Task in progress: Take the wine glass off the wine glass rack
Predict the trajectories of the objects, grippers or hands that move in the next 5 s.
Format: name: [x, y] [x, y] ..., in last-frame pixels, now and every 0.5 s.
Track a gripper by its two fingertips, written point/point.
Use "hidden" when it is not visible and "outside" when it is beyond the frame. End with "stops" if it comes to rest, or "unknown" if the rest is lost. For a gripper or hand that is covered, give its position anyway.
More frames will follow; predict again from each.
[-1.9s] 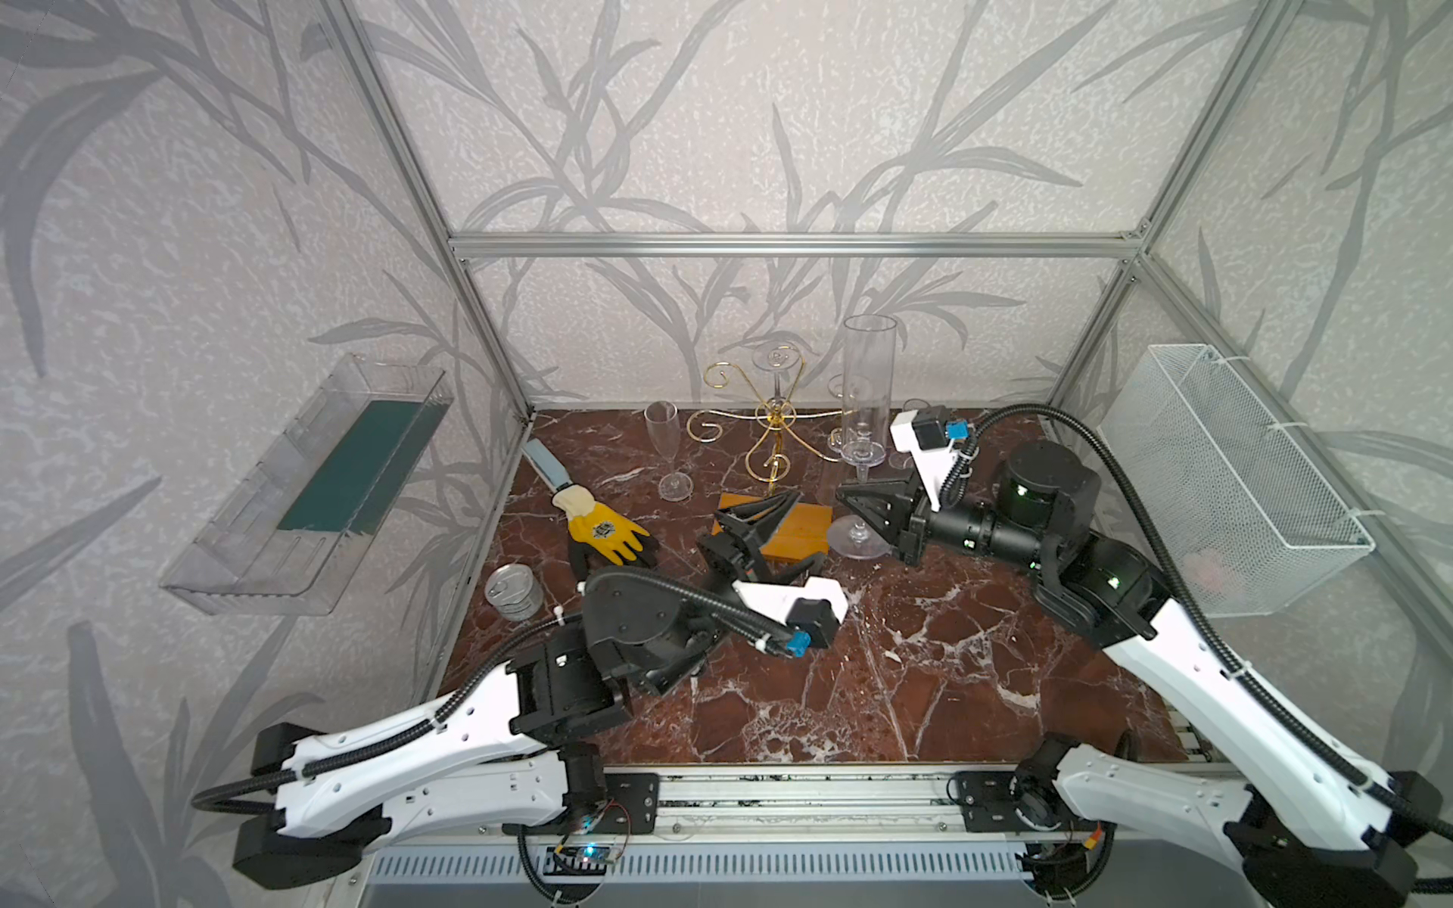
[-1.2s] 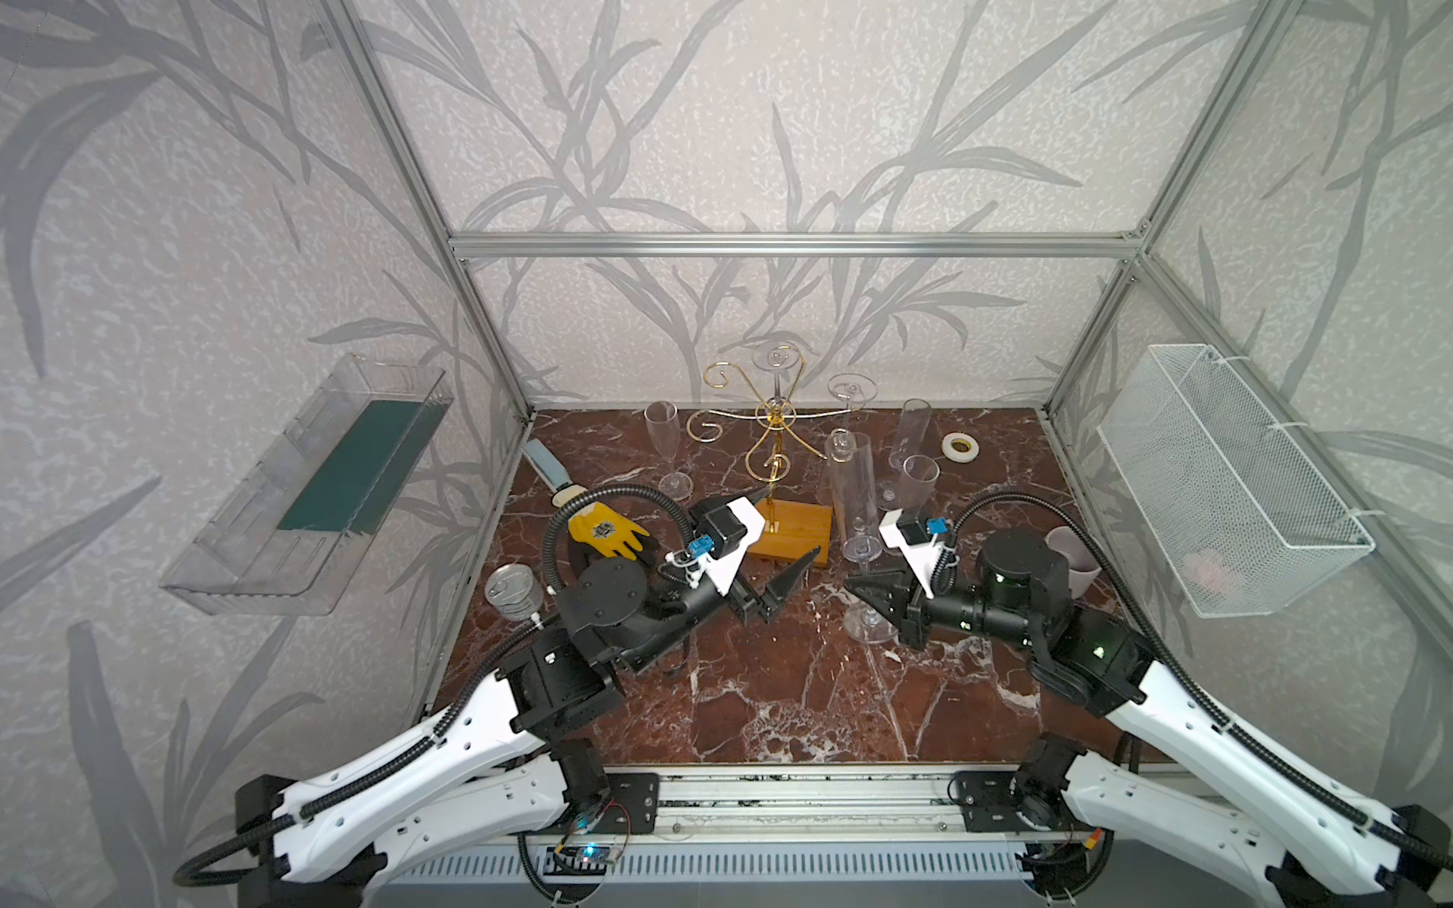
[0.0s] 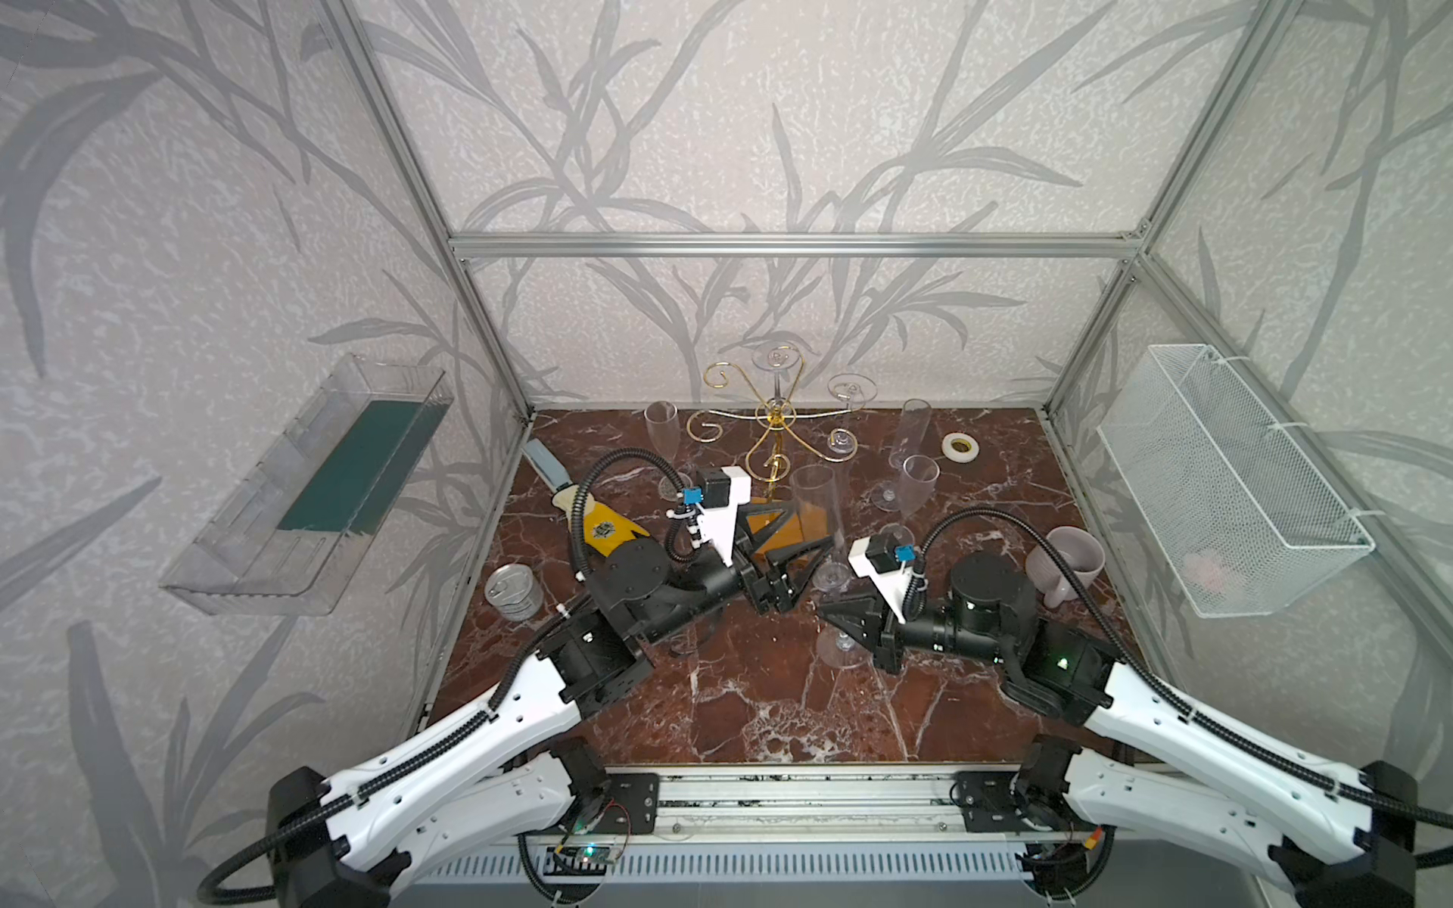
clear champagne flute: [826, 558] [815, 577] [812, 575] [781, 573] [731, 572] [681, 570] [674, 540] [679, 518] stops
robot's left gripper: [795, 506]/[831, 540] [811, 513]/[838, 539] [812, 513]/[830, 530] [796, 522]/[815, 540] [748, 535]/[772, 553] [680, 535]/[710, 546] [648, 500]/[678, 504] [656, 458]/[684, 461] [660, 457]/[687, 460] [660, 460]/[687, 463] [642, 460]/[700, 466]
robot's right gripper: [817, 613]/[819, 607] [804, 630]/[806, 623] [804, 626]/[807, 618] [805, 634]/[839, 574] [830, 614]/[874, 558] [841, 611]/[887, 556] [843, 610]/[890, 557] [851, 605]/[901, 554] [858, 600]/[910, 552] stops

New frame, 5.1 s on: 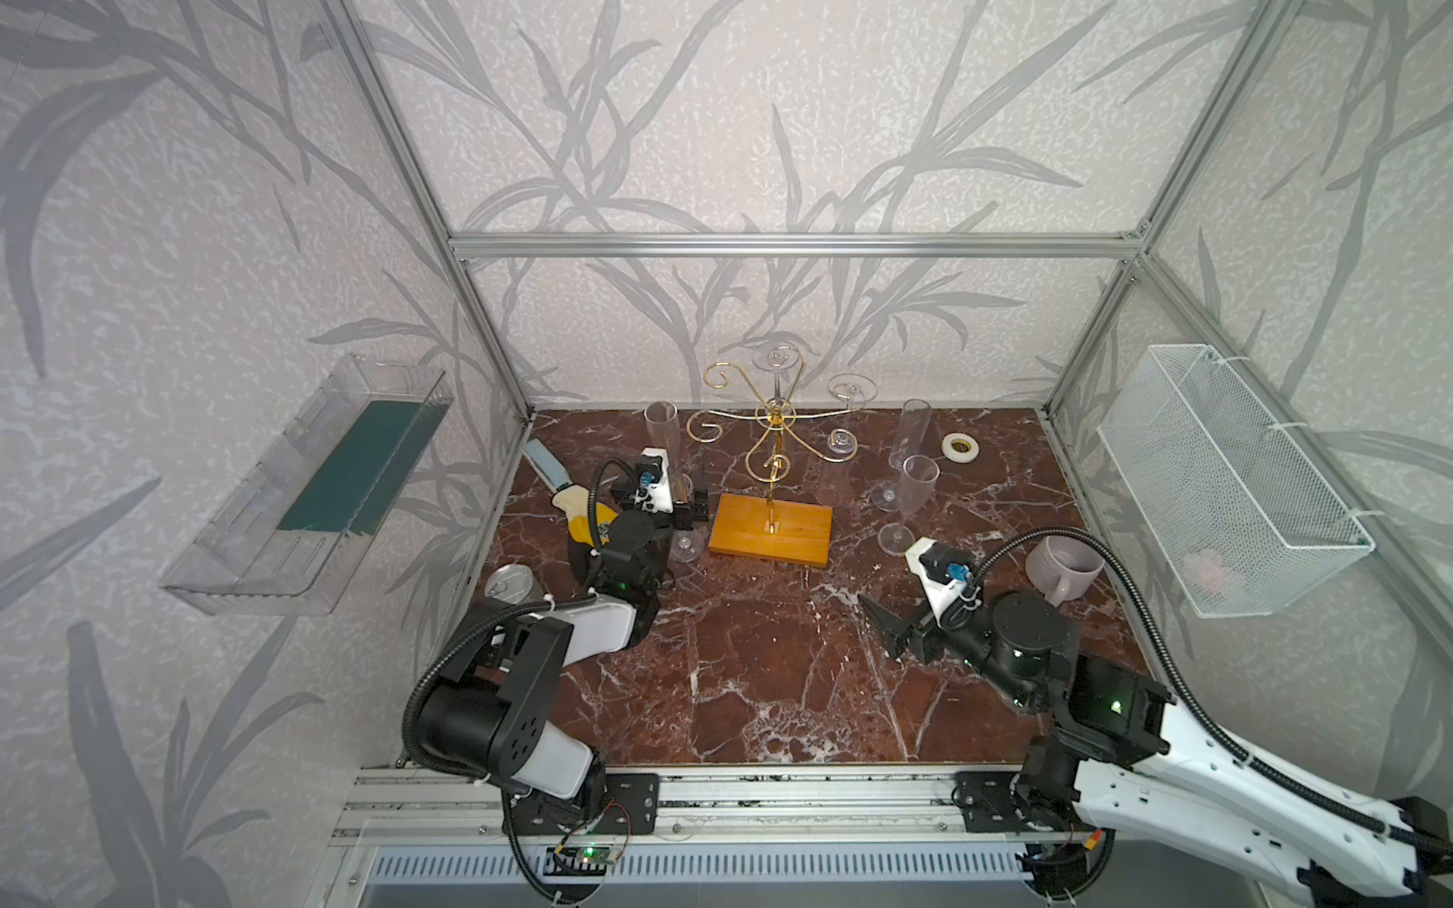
robot's left gripper: [640, 460]/[699, 466] [601, 458]/[666, 456] [567, 502]/[635, 493] [582, 527]/[647, 521] [578, 533]/[643, 526] [577, 535]/[641, 529] [574, 539]/[638, 532] [570, 545]/[634, 536] stops
robot's right gripper: [860, 597]/[914, 549] [870, 570]/[930, 532] [873, 425]/[925, 412] [864, 360]/[881, 373] [850, 365]/[858, 377] [848, 374]/[852, 382] [849, 369]/[850, 373] [847, 368]/[848, 371] [852, 364]/[852, 367] [859, 373]/[858, 376] [843, 378]/[843, 382]

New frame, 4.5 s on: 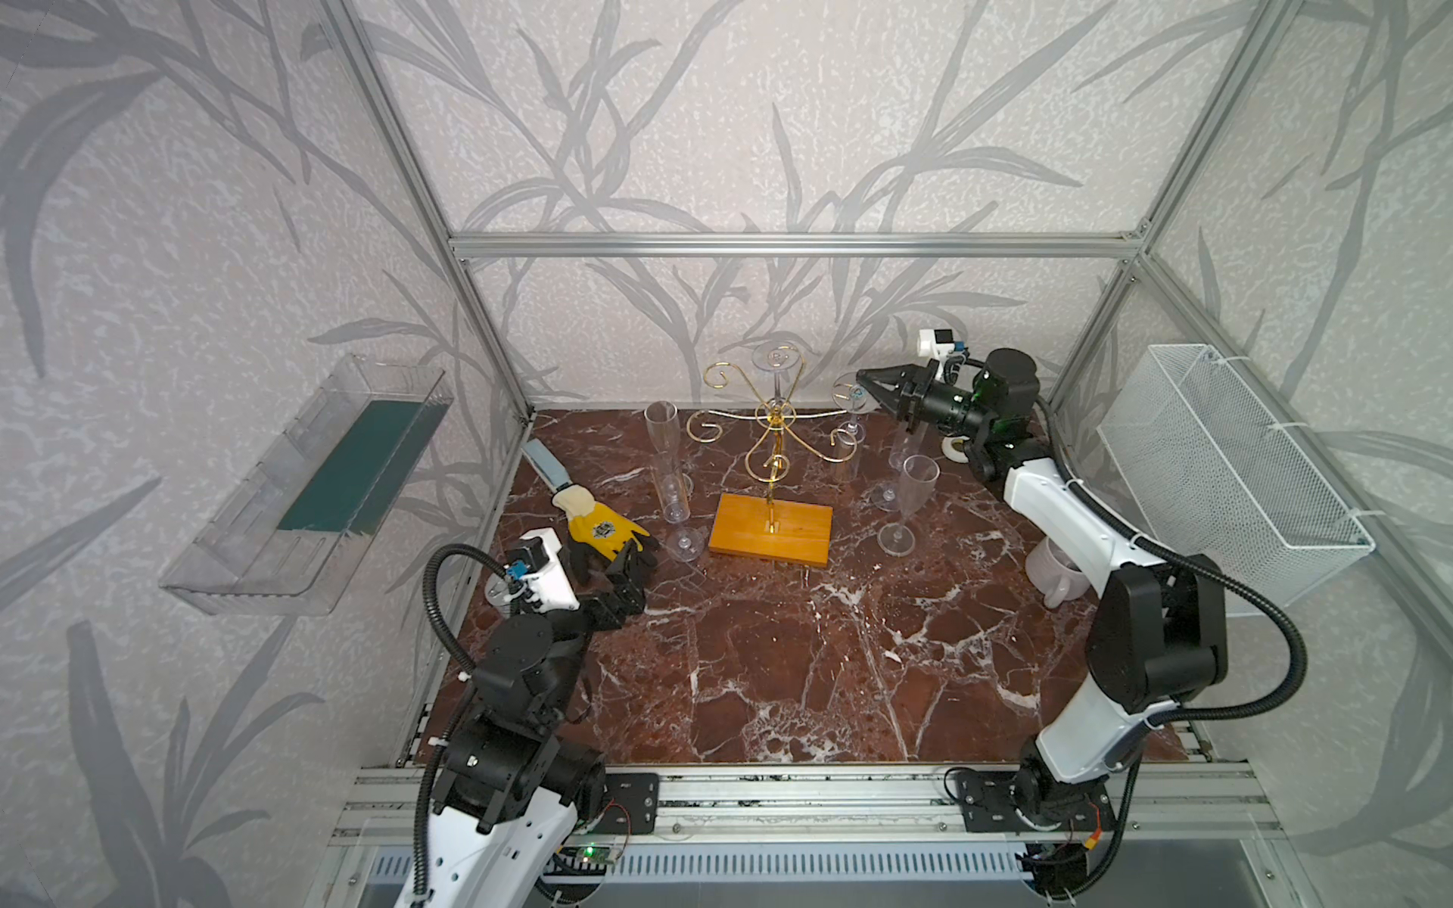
clear champagne flute: [849, 436] [842, 419] [834, 402] [847, 377] [875, 347] [878, 353] [817, 461] [814, 461] [810, 469] stops
robot's left gripper: [568, 551]/[632, 542] [568, 551]/[632, 542] [567, 551]/[632, 542] [564, 549]/[628, 539] [604, 498]/[660, 495] [673, 461]/[711, 465] [749, 490]/[772, 504] [793, 526]/[810, 545] [808, 529]/[818, 545] stops
robot's right gripper: [859, 373]/[858, 376] [843, 378]/[843, 382] [819, 349]/[819, 352] [852, 295]/[854, 297] [830, 351]/[833, 347] [834, 469]/[836, 461] [802, 582]/[801, 575] [788, 579]/[788, 573] [782, 588]/[783, 583] stops

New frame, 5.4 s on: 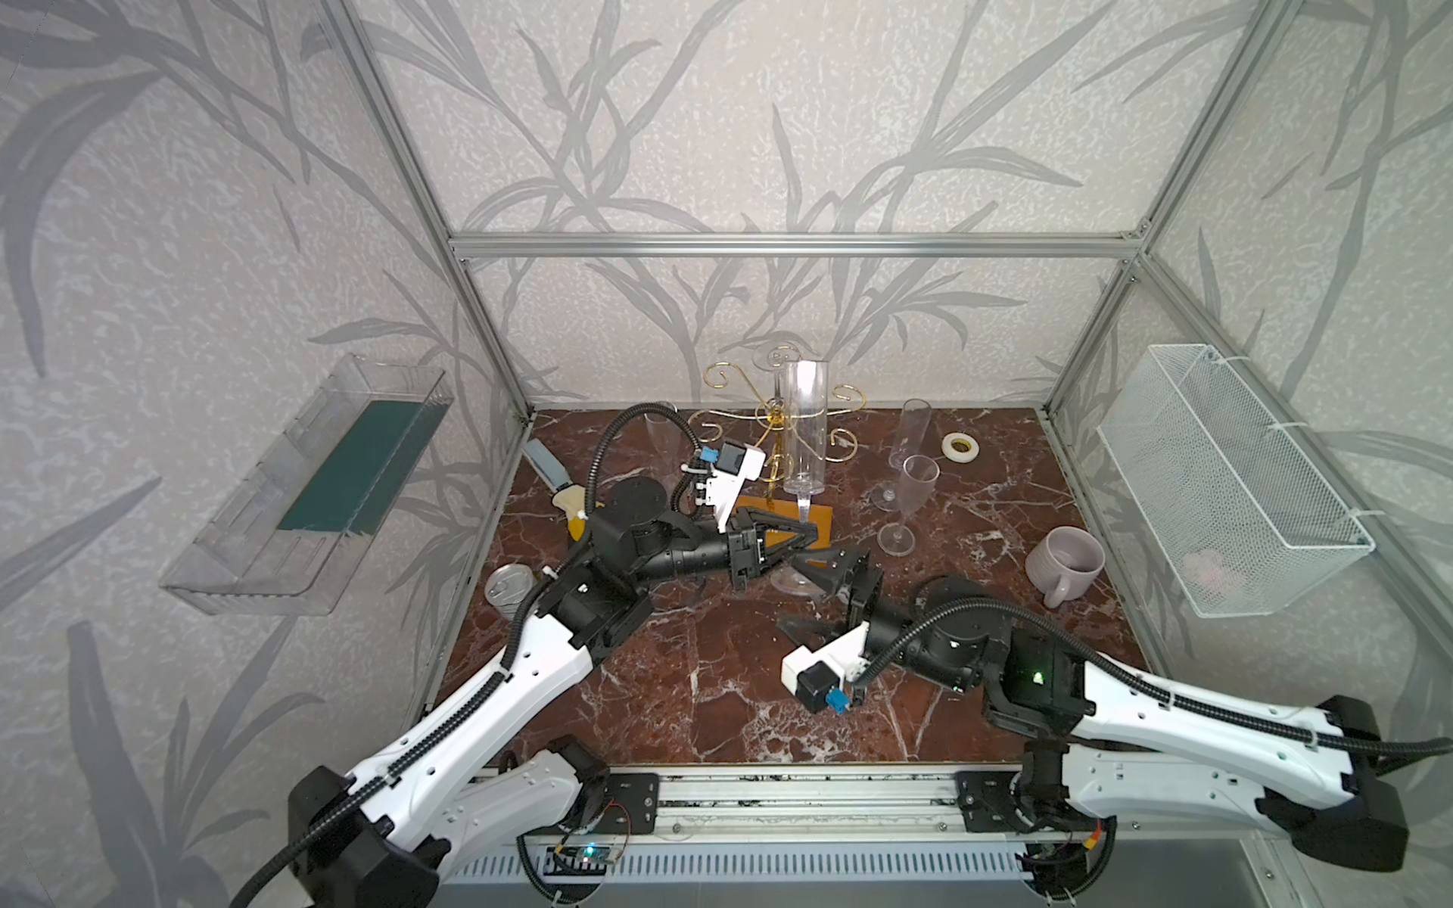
clear champagne flute: [801, 472] [770, 474] [769, 498] [802, 515] [817, 531] [825, 535] [852, 550] [901, 574] [914, 564] stops
robot's left gripper: [814, 532]/[816, 534] [780, 527]/[783, 530] [769, 540]/[773, 544] [795, 552]/[798, 556] [810, 563]/[813, 567] [809, 565]/[816, 573] [788, 544]/[825, 589] [767, 540]/[807, 583] [774, 542]/[814, 583] [772, 537]/[813, 579] [764, 510]/[808, 556]
robot's right gripper: [778, 620]/[784, 556] [794, 596]/[831, 513] [831, 491]/[882, 441] [795, 496]/[826, 458] [798, 487]/[817, 461] [805, 489]/[821, 467] [830, 513]/[850, 489] [887, 547]/[913, 532] [903, 521]/[930, 510] [903, 524]/[930, 514] [897, 532]/[953, 513]

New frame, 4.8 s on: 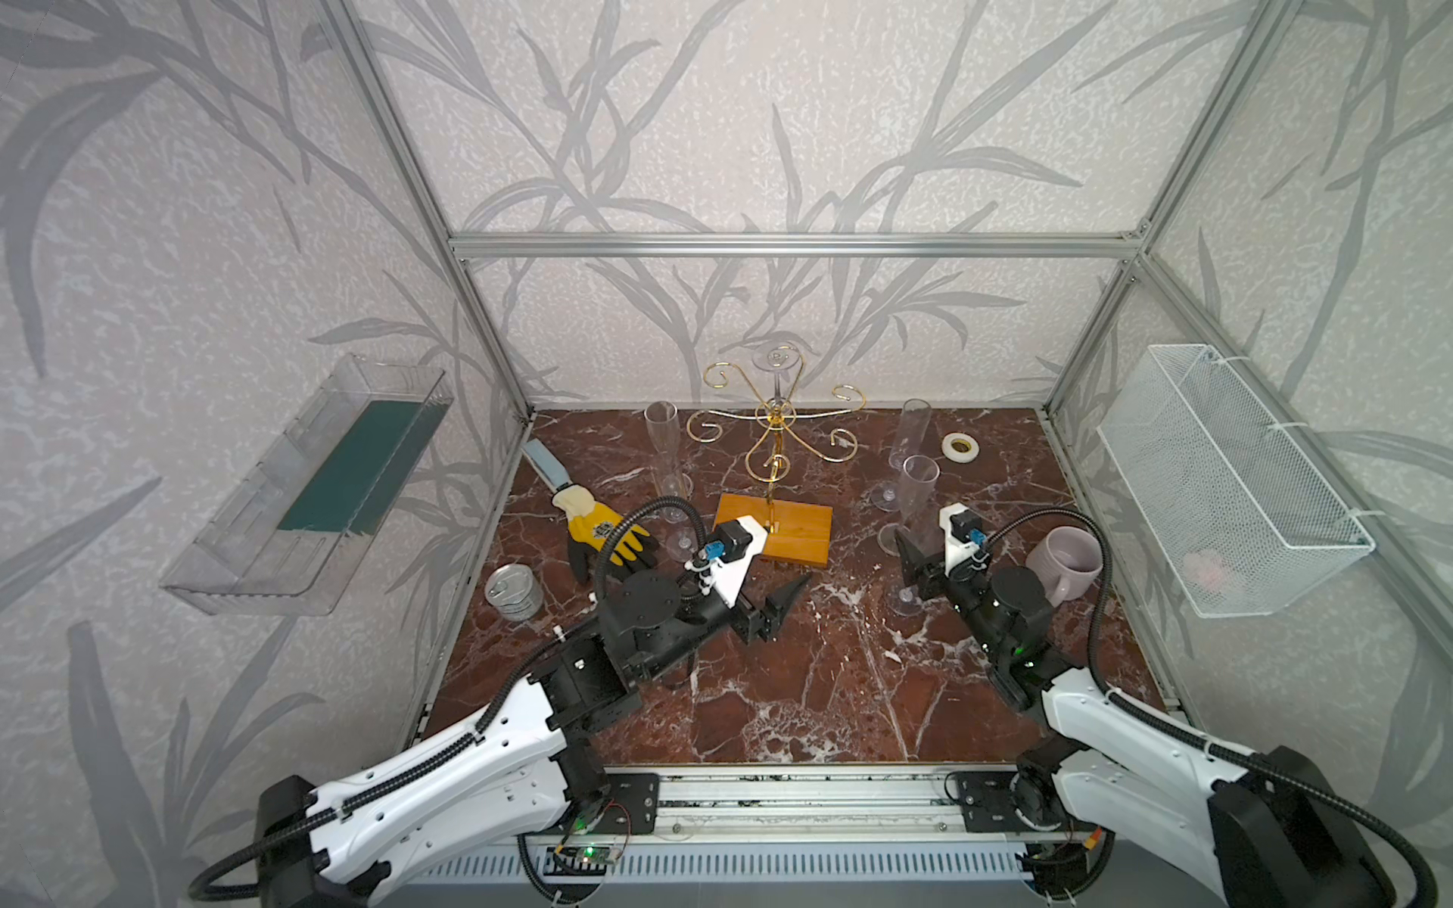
robot's left gripper: [769, 532]/[810, 574] [750, 460]/[801, 511] [692, 328]/[746, 355] [692, 288]/[727, 283] [732, 335]/[750, 323] [750, 338]/[760, 326] [756, 339]/[761, 330] [753, 351]/[758, 343] stops
robot's right gripper: [898, 531]/[941, 515] [908, 534]/[968, 513] [937, 518]/[1003, 499] [943, 499]/[1009, 482] [936, 520]/[998, 504] stops

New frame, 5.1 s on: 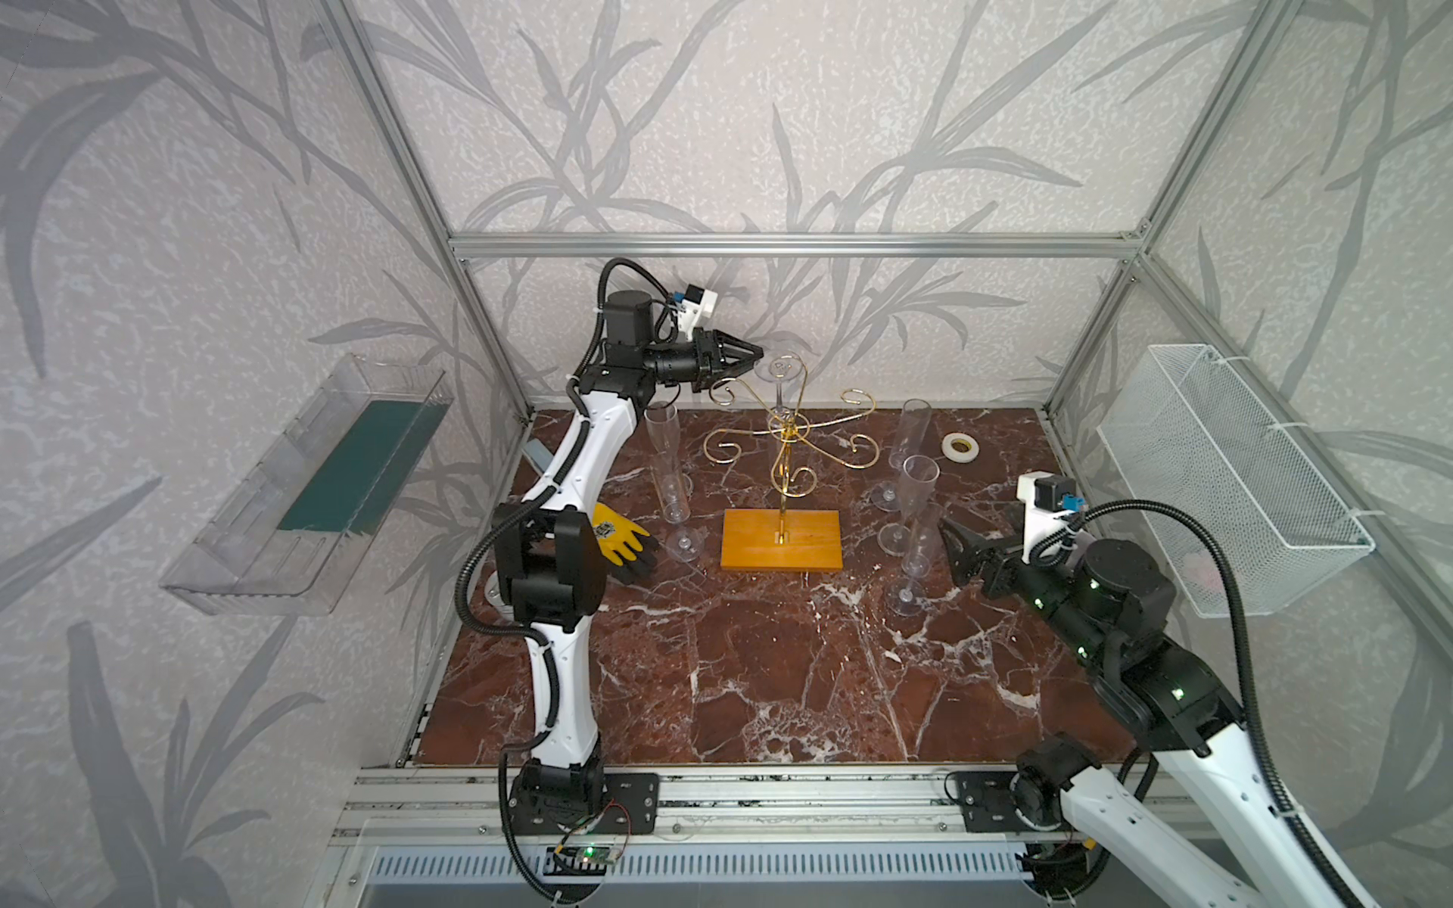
robot's right gripper: [940, 521]/[1001, 507] [937, 524]/[998, 510] [937, 524]/[998, 510] [936, 525]/[997, 512] [936, 526]/[997, 513] [939, 527]/[999, 513] [935, 528]/[995, 513] [922, 502]/[981, 484] [891, 470]/[944, 450] stops

